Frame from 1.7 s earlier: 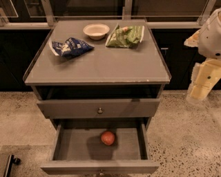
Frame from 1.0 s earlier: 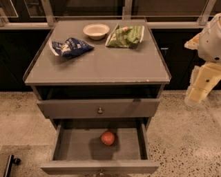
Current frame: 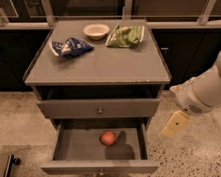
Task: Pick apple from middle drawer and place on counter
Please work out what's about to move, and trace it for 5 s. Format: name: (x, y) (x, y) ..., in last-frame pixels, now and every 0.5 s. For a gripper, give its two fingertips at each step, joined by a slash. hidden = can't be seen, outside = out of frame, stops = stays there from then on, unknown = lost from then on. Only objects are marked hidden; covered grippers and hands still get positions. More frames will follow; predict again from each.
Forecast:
robot gripper with yellow fingers: (163, 138)/(171, 89) (156, 147)/(167, 100) (148, 155)/(164, 111) (134, 164)/(153, 123) (132, 162)/(151, 121) (128, 164)/(151, 127) (124, 166)/(150, 133) (122, 164)/(148, 132) (116, 158)/(141, 130) (112, 155)/(137, 128) (108, 153)/(133, 128)

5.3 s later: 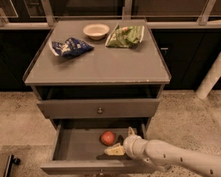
robot gripper with yellow fingers: (105, 152)/(130, 128) (104, 150)/(127, 126) (102, 149)/(124, 125) (101, 148)/(122, 125) (99, 147)/(121, 124) (98, 145)/(120, 124) (97, 147)/(119, 125) (98, 149)/(120, 127) (97, 150)/(118, 128) (95, 150)/(117, 128) (94, 151)/(116, 129)

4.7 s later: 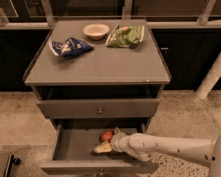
red apple: (108, 138) (108, 138) (104, 139) (100, 140) (101, 139) (101, 139) (105, 140) (112, 139) (116, 136) (118, 131) (118, 124)
robot gripper with yellow fingers: (95, 150)/(116, 128) (94, 152)/(115, 130) (95, 149)/(111, 133) (97, 145)/(106, 135) (97, 145)/(107, 135) (97, 145)/(106, 135) (102, 146)/(111, 135) (110, 147)/(119, 134) (115, 144)/(123, 130) (116, 140)/(125, 125) (117, 133)/(124, 116)

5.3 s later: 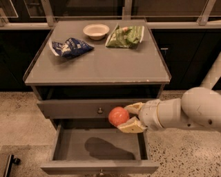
red apple: (119, 117) (119, 106) (118, 98) (117, 92) (117, 78) (117, 67) (119, 60) (120, 57) stops
robot gripper with yellow fingers: (118, 127)/(125, 108) (118, 118)/(125, 96) (117, 111)/(124, 87) (117, 104)/(123, 81) (117, 89)/(122, 67) (118, 77)/(122, 56) (119, 69)/(124, 50) (119, 65)/(125, 48) stops

